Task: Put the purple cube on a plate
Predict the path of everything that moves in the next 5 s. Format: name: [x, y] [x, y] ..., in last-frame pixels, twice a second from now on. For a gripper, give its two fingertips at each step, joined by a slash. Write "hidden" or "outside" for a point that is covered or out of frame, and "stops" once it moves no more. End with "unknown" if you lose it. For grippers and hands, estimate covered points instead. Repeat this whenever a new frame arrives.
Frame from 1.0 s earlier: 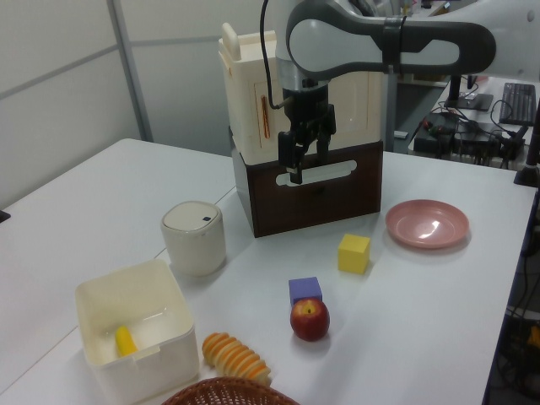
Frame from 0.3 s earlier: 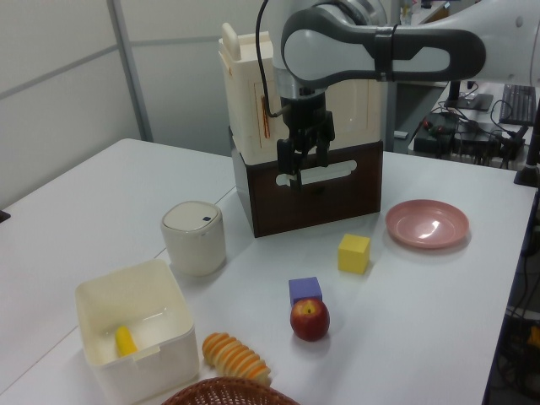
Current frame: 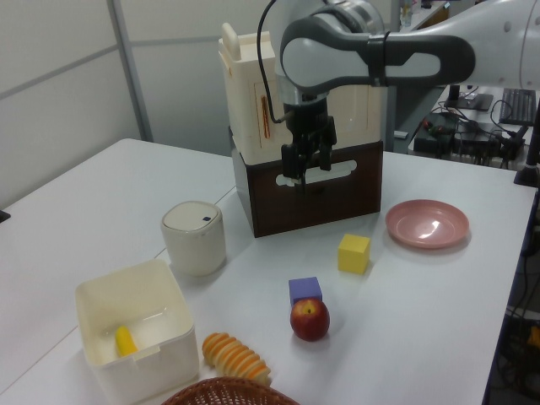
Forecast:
purple cube: [305, 294] [305, 294] [305, 294] [306, 294] [307, 295] [314, 287] [346, 240] [395, 199] [424, 203] [424, 201] [429, 213]
gripper: [324, 171]/[302, 192] [311, 203]/[292, 226] [307, 259]/[291, 284] [305, 279]/[290, 306] [307, 284]/[294, 311] [308, 280]/[299, 297] [343, 224]/[333, 239] [393, 190]/[386, 203] [423, 185]/[415, 199] [425, 183]/[414, 202] [405, 182]/[394, 201]

